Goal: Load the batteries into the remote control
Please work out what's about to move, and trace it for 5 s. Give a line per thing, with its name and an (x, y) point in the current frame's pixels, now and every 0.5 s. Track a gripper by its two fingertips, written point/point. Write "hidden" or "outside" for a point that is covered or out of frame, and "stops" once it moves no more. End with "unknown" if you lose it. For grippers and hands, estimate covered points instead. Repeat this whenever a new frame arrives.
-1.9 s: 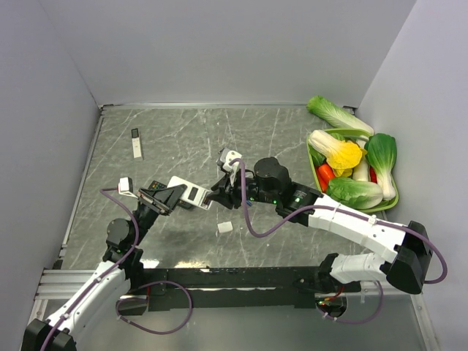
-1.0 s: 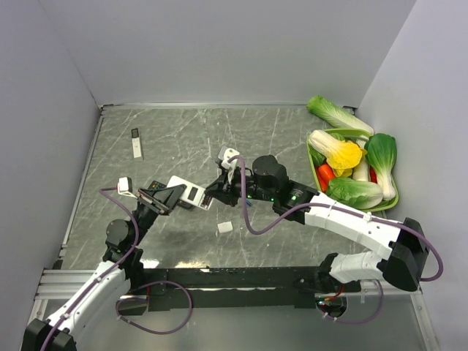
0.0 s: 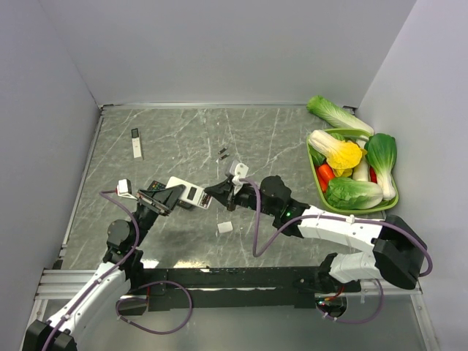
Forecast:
white remote control: (189, 193) (189, 193) (190, 194) (190, 196) (187, 200) (184, 203) (184, 201) (184, 200) stops
robot's left gripper: (183, 185)/(183, 185) (183, 186)/(182, 185) (184, 189)/(184, 188) (186, 189)/(186, 188) (181, 193)/(183, 192) (178, 197)/(180, 196) (178, 196)/(180, 194) stops
robot's right gripper: (206, 190)/(206, 190) (205, 192)/(205, 192) (207, 200)/(208, 197) (221, 195)/(234, 178) (230, 219)/(247, 208) (217, 234)/(237, 224) (219, 236)/(237, 227) (224, 233)/(233, 229) (216, 236)/(235, 228) (213, 232)/(233, 225) (219, 230)/(234, 224)

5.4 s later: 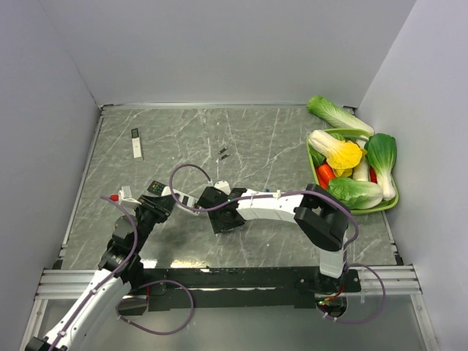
white remote control: (181, 200) (181, 200) (182, 200) (186, 200) (190, 200) (186, 199) (182, 203) stops
white battery cover: (225, 227) (225, 227) (225, 227) (228, 219) (230, 211) (230, 204) (230, 203) (230, 203) (230, 203) (230, 203) hidden
robot's left gripper: (175, 195)/(177, 194) (176, 195)/(177, 194) (177, 195)/(178, 193) (182, 193)/(183, 192) (189, 194)/(191, 193) (179, 192)/(181, 190) (176, 197)/(177, 196) stops
robot's right gripper: (221, 230)/(235, 225) (222, 230)/(237, 225) (226, 230)/(239, 226) (231, 230)/(243, 225) (236, 218)/(240, 215) (231, 211)/(248, 203) (229, 214)/(246, 206) (214, 220)/(230, 210) (217, 204)/(230, 192) (218, 207)/(230, 194) (221, 215)/(234, 203)

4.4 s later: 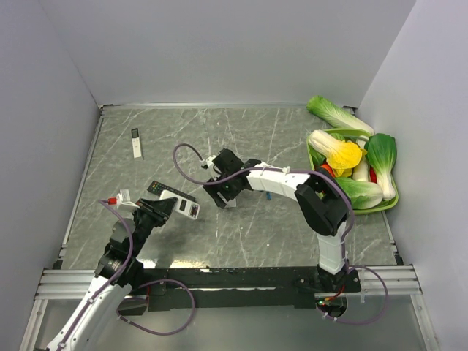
robot's right gripper: (218, 205)/(230, 193) (221, 214)/(233, 201) (217, 232)/(229, 219) (227, 225)/(234, 206) (227, 226)/(226, 205) (226, 227)/(224, 206) (227, 227)/(225, 208) (225, 226)/(223, 209) (225, 225)/(223, 210) (224, 223)/(224, 211) (233, 226)/(234, 214)

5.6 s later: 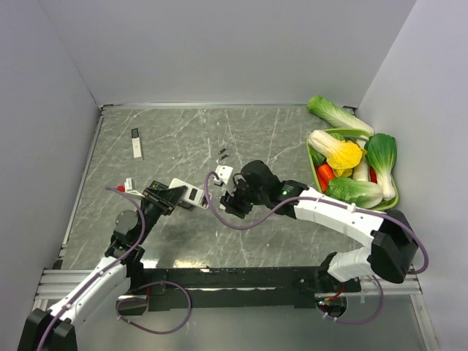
white battery cover: (225, 206) (218, 205) (211, 202) (209, 201) (207, 202) (206, 202) hidden hidden hidden hidden hidden
robot's right gripper: (226, 210)/(231, 198) (216, 203)/(222, 189) (212, 203)/(218, 190) (208, 203)/(214, 190) (209, 205)/(214, 192) (209, 205)/(214, 192) stops

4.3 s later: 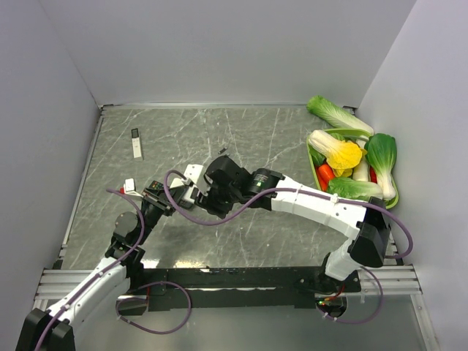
robot's right gripper: (210, 211)/(214, 198) (209, 209)/(215, 195) (210, 208)/(216, 194) (210, 206)/(216, 193) (210, 207)/(216, 194) (210, 207)/(216, 193) (210, 206)/(216, 193) (210, 205)/(216, 192) (210, 204)/(216, 191) (209, 205)/(217, 190) (212, 205)/(222, 189)

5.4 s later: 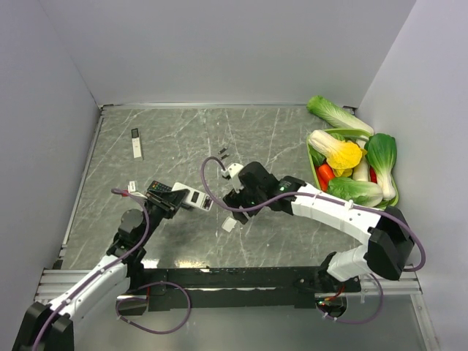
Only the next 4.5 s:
white remote control: (192, 197) (194, 201) (196, 203) (197, 205) (198, 217) (203, 227) stops
white battery cover: (229, 224) (229, 224) (229, 224) (229, 224) (229, 224) (229, 224) hidden (236, 218) stops
robot's left gripper: (186, 192)/(187, 190) (188, 193)/(189, 191) (186, 191)/(187, 189) (173, 205)/(183, 192) (142, 194)/(158, 183) (141, 195)/(157, 185) (158, 201)/(175, 192) (165, 206)/(182, 196) (173, 218)/(191, 208) (176, 215)/(193, 206)
robot's right gripper: (235, 217)/(247, 203) (202, 211)/(213, 190) (198, 211)/(204, 194) (204, 217)/(209, 203) (207, 235)/(210, 221) (213, 237)/(215, 223) (218, 240)/(218, 222) (222, 228)/(228, 204) (233, 224)/(246, 210) (227, 211)/(244, 208)

